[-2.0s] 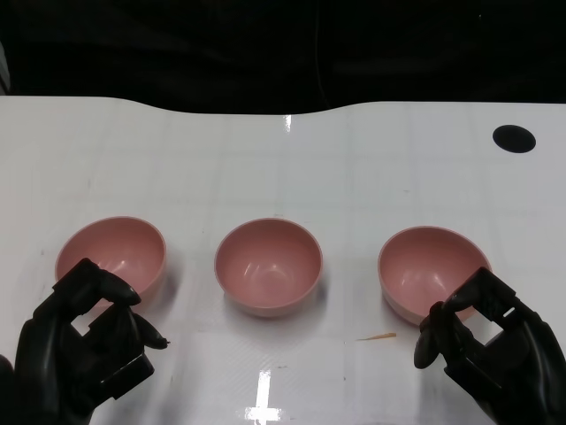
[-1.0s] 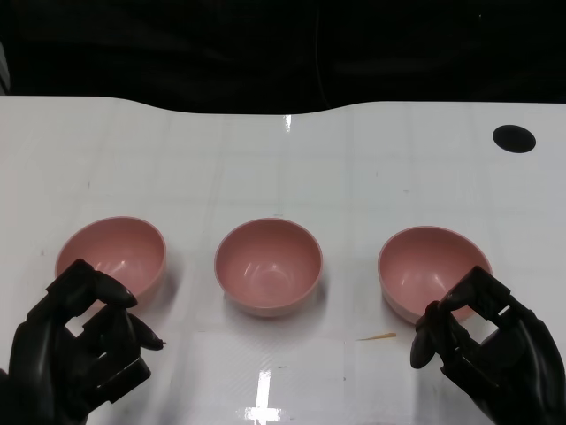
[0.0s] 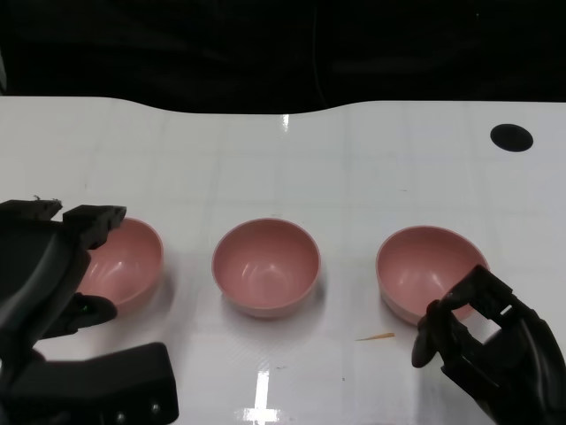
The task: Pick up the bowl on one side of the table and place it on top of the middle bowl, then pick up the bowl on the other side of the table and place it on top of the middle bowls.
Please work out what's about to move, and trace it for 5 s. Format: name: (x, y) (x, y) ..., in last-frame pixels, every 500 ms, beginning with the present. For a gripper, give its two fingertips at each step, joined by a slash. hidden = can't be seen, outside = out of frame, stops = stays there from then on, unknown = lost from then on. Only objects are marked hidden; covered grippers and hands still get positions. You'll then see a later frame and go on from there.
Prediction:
pink bowl: (111, 265) (111, 265) (110, 264) (110, 260) (121, 252) (150, 219) (205, 180) (266, 205) (276, 231) (271, 242) (262, 249)
left gripper: (115, 312)/(124, 212) (122, 316)/(126, 228) (128, 329)/(149, 258) (147, 320)/(151, 264) (148, 301)/(148, 261) (159, 271)/(160, 233) (203, 243)/(210, 203) (253, 268)/(266, 229) (261, 292)/(277, 255) (255, 301)/(273, 262) (248, 306)/(267, 268)

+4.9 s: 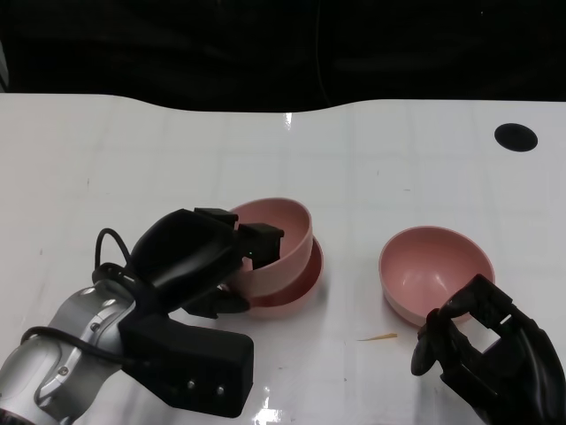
pink bowl: (262, 248) (265, 253) (267, 258) (269, 258) (270, 255) (270, 249) (262, 244) (264, 242) (275, 238) (277, 232) (277, 230)
pink bowl: (269, 267) (268, 264) (267, 260) (268, 258) (269, 255) (270, 253) (264, 247) (265, 243) (275, 241) stops
left gripper: (249, 305)/(266, 267) (248, 308)/(268, 272) (248, 310)/(270, 278) (250, 310)/(273, 278) (254, 308)/(276, 277) (253, 303)/(278, 279) (247, 299)/(270, 275) (250, 297)/(269, 268) (266, 293)/(294, 251) (273, 307)/(296, 237) (268, 312)/(290, 238)

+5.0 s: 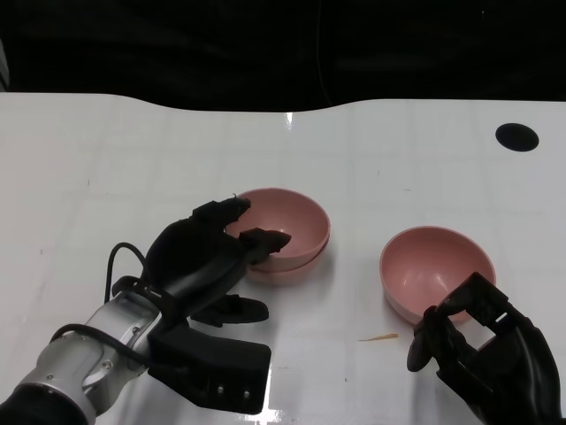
pink bowl: (435, 277) (435, 277) (435, 277) (435, 277) (435, 277) (435, 277) (435, 277) (435, 277) (433, 262) (415, 214) (397, 166)
left gripper: (268, 312)/(290, 238) (278, 296)/(300, 211) (250, 263)/(279, 227) (186, 312)/(197, 282) (148, 374)/(152, 330) (142, 387)/(149, 341) (141, 380)/(150, 334) (146, 376)/(154, 328) (145, 375)/(154, 328) (148, 374)/(157, 327) (151, 373)/(160, 326)
right gripper: (412, 369)/(434, 314) (413, 369)/(434, 314) (422, 356)/(440, 318) (424, 341)/(436, 323) (438, 311)/(417, 274) (436, 333)/(412, 250) (429, 342)/(408, 256) (417, 339)/(394, 259) (405, 321)/(386, 268) (397, 276)/(386, 228) (389, 231)/(385, 187)

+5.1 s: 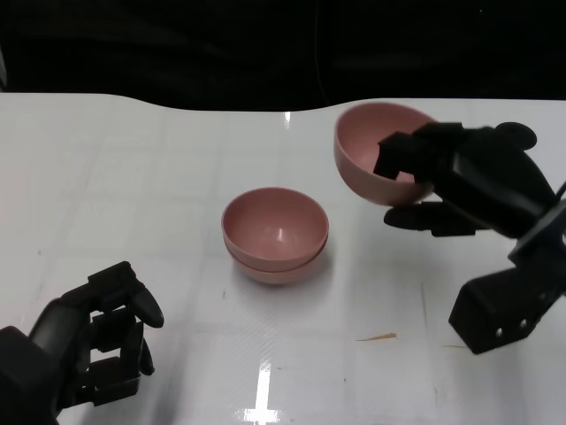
pink bowl: (390, 154) (301, 156) (264, 209) (269, 212) (274, 215) (277, 220) stops
left gripper: (151, 373)/(160, 326) (157, 374)/(165, 327) (164, 375)/(175, 327) (165, 376)/(176, 328) (165, 377)/(176, 329) (167, 378)/(178, 331) (169, 380)/(179, 332) (170, 379)/(180, 332) (171, 379)/(181, 333) (171, 377)/(181, 331) (164, 373)/(174, 327)
right gripper: (385, 218)/(380, 175) (320, 218)/(305, 176) (285, 261)/(267, 222) (287, 266)/(270, 228) (290, 270)/(273, 233) (292, 277)/(275, 241) (293, 291)/(252, 241) (295, 298)/(239, 223) (297, 297)/(239, 223) (308, 260)/(242, 172) (358, 267)/(329, 180)

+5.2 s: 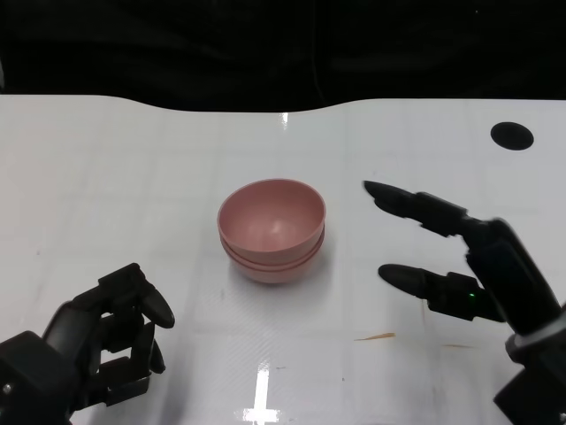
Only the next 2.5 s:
left gripper: (162, 371)/(171, 326) (156, 371)/(164, 327) (152, 372)/(158, 328) stops
right gripper: (378, 270)/(363, 183) (418, 313)/(419, 270) (443, 346)/(452, 298) (442, 370)/(452, 323) (439, 374)/(453, 324) (443, 374)/(460, 323)

